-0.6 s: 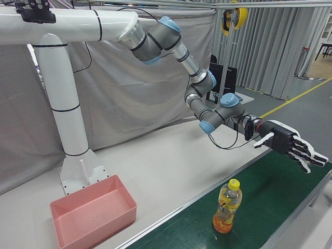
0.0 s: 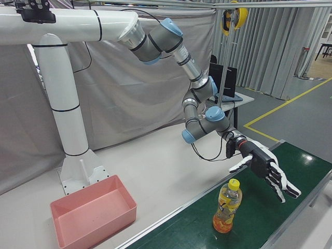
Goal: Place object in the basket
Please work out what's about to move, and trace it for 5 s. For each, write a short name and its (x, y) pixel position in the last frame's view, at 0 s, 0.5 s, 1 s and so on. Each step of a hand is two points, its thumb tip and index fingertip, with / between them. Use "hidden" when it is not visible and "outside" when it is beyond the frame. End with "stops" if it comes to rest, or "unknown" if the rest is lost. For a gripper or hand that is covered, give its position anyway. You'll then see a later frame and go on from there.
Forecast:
yellow-capped drink bottle: (227, 207) (227, 207) (227, 207) (227, 207) (227, 207) (227, 207) (223, 207) (202, 197) (178, 190) (152, 189) (125, 188)
five-fingered robot hand: (230, 171)/(300, 194) (222, 176)/(291, 207) (213, 182)/(283, 221) (209, 185)/(279, 227) (206, 187)/(277, 232) (208, 195)/(261, 226) (212, 206)/(226, 209) (188, 194)/(200, 201) (163, 185)/(173, 196) (136, 180)/(143, 196) (109, 175)/(114, 196)

